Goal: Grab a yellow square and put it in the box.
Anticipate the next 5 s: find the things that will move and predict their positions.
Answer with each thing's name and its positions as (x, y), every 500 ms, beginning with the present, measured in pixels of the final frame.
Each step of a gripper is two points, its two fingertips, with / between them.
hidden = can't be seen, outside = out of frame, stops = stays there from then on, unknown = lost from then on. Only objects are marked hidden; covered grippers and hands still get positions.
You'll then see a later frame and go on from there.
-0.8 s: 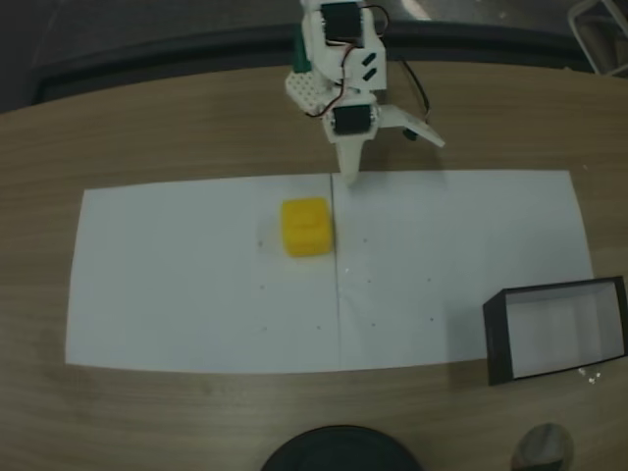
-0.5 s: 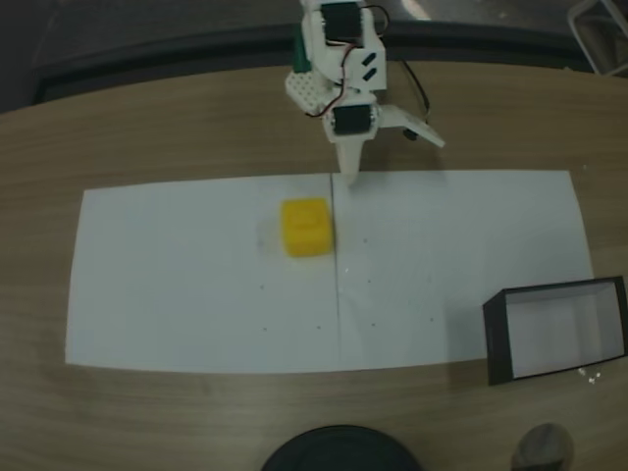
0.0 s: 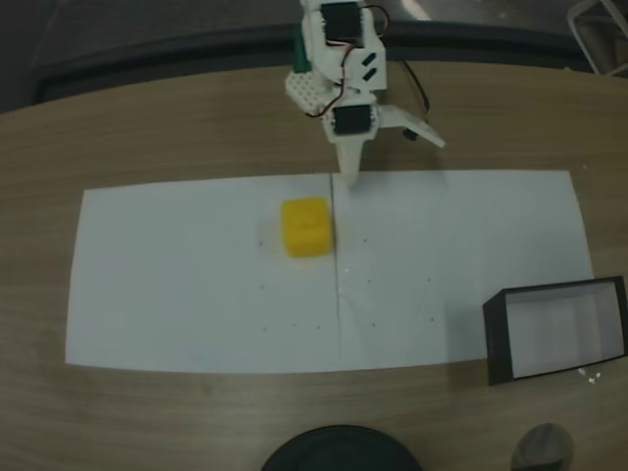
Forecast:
yellow cube: (306, 227) (306, 227) (306, 227) (307, 231) (309, 234) (327, 242) (481, 223) (573, 258) (572, 306) (561, 319) (540, 344)
white robot gripper: (349, 184)/(348, 180) (352, 198)/(344, 191) (320, 166)/(321, 160) (298, 233)/(306, 197) (287, 270)/(298, 221) (314, 272)/(319, 229) (496, 246)/(461, 205) (601, 277)/(550, 240) (599, 326)/(556, 291) (584, 301)/(549, 276) (492, 185)/(479, 177)

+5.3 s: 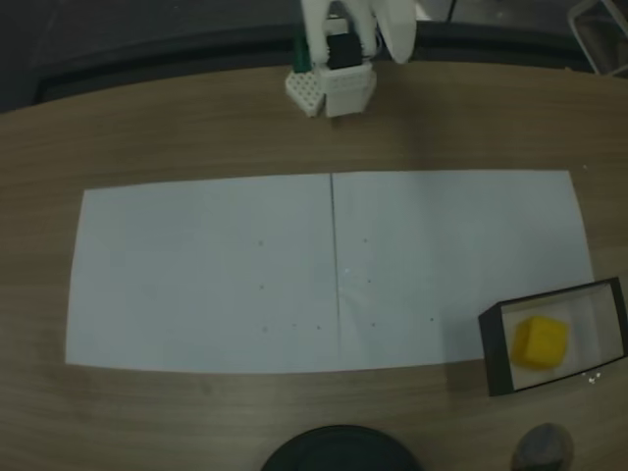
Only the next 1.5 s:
white robot gripper: (401, 63)/(394, 57) (343, 62)/(342, 56) (342, 184)/(342, 177) (347, 192)/(346, 186)

